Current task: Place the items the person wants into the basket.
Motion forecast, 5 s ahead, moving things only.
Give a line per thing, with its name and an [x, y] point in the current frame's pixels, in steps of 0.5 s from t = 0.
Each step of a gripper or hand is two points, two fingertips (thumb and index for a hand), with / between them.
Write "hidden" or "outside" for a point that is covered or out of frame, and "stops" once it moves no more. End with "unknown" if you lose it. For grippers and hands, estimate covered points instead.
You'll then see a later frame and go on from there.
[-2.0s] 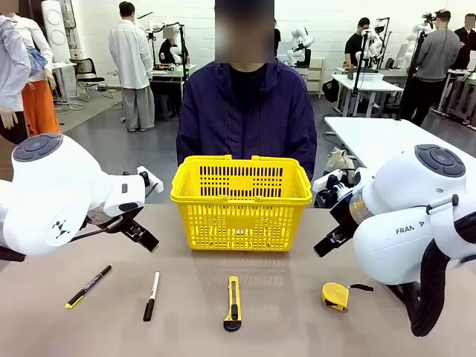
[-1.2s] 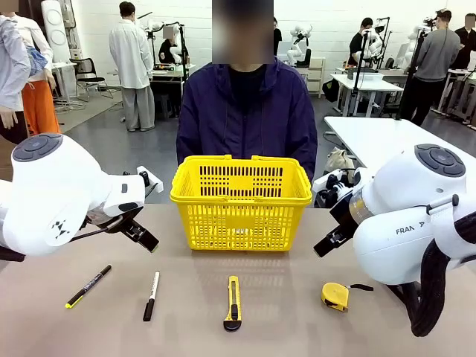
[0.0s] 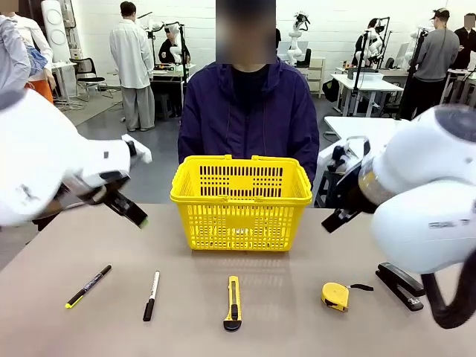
hand on the right: outside outside outside outside outside outside outside outside outside [334, 150]/[343, 155] [327, 230]/[337, 253]
robot's left gripper: [142, 224]/[117, 207] [105, 164]/[77, 143] [104, 156]/[76, 134] [103, 155]/[77, 135] [24, 138]/[20, 136] outside outside stops
robot's right gripper: [353, 207]/[326, 227] [413, 170]/[378, 198] [420, 154]/[383, 184] [419, 157]/[386, 186] outside outside outside stops

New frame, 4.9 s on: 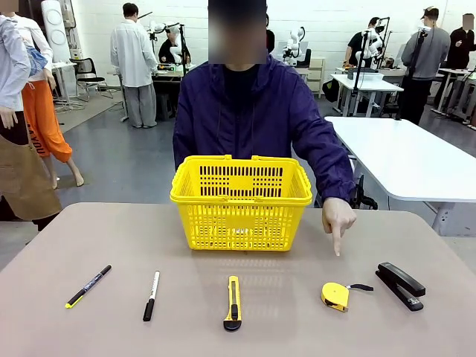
hand on the right: [328, 231]/[338, 254] [323, 227]/[334, 250] [324, 223]/[336, 246] [324, 219]/[335, 241] [324, 218]/[334, 240] [325, 219]/[335, 241] [326, 219]/[336, 242] [325, 219]/[334, 242] [324, 219]/[333, 242] [323, 218]/[333, 240] [324, 214]/[334, 235]
robot's right gripper: outside outside outside [421, 229]/[397, 238] [382, 249]/[353, 262] [377, 249]/[349, 263] [377, 255]/[350, 270] [355, 271]/[338, 292] [343, 274]/[333, 297] [341, 284]/[335, 308] [338, 287]/[333, 311]

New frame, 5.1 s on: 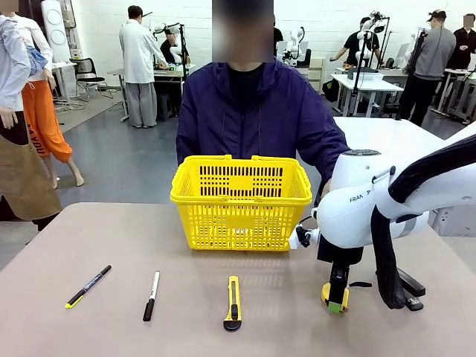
yellow tape measure: [335, 296] [336, 294] [342, 291] [350, 244] [303, 152] [276, 152] [269, 178] [269, 182] [268, 185] [263, 191] [252, 204]
robot's right gripper: [337, 289]/[333, 309] [337, 292]/[336, 299] [339, 291]/[336, 298] [374, 252]/[353, 264] [313, 153]/[288, 159] [285, 151]/[265, 155] [277, 177]/[259, 180] [275, 186]/[257, 188] [275, 185]/[258, 188] [267, 191]/[251, 193] [262, 201]/[245, 205]

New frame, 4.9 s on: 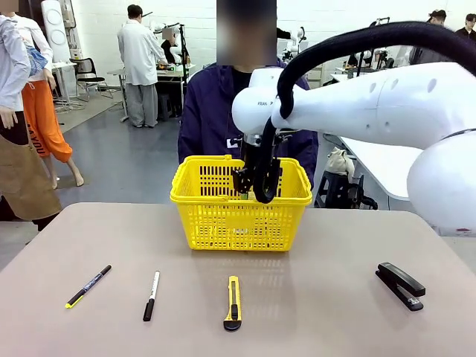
yellow tape measure: [253, 199] [247, 228] stops
robot's right gripper: [262, 200]/[245, 203] [266, 195]/[241, 200] [265, 195]/[240, 200] [277, 170]/[249, 176] [351, 177]/[317, 185] [376, 214]/[344, 221] [375, 212]/[342, 219] [376, 210]/[344, 218] [456, 151]/[441, 164] outside outside

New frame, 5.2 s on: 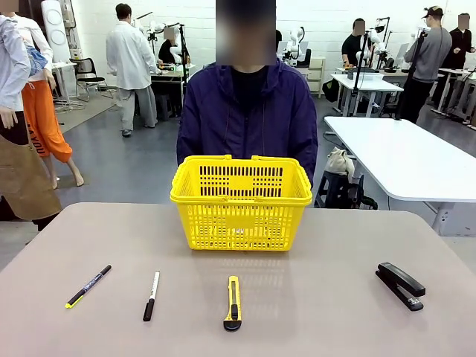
hand on the left: outside [179, 178]/[173, 185] [163, 191]/[154, 202] [136, 212]/[124, 230] [119, 225]/[106, 248] [116, 225]/[103, 248] [113, 225]/[100, 247] [118, 219]/[105, 240] [124, 216]/[111, 236] stops
robot's left gripper: outside outside outside outside outside outside [44, 217]/[33, 198] [71, 253]/[54, 232] [75, 251]/[57, 231] [75, 251]/[57, 231] [99, 264]/[76, 243]

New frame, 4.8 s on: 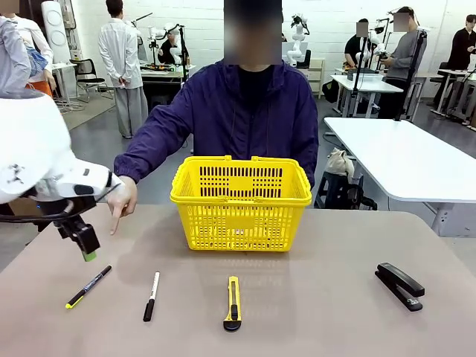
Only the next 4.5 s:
black and yellow highlighter: [88, 286] [88, 286] [88, 286] [88, 286] [88, 286] [88, 286] [86, 280] [74, 241] [62, 187] [62, 182]
hand on the left: [125, 215]/[112, 234] [126, 215]/[113, 234] [127, 214]/[115, 234] [127, 214]/[115, 234] [127, 213]/[115, 234] [128, 212]/[117, 232] [140, 206]/[129, 223] [177, 187]/[171, 195] outside outside
robot's left gripper: [89, 258]/[68, 237] [102, 274]/[78, 255] [104, 285]/[80, 268] [104, 292]/[79, 278] [94, 287]/[89, 284] [92, 284]/[92, 284] [93, 284]/[90, 282] [79, 239]/[77, 237] [68, 180]/[65, 178] [68, 181]/[65, 179]

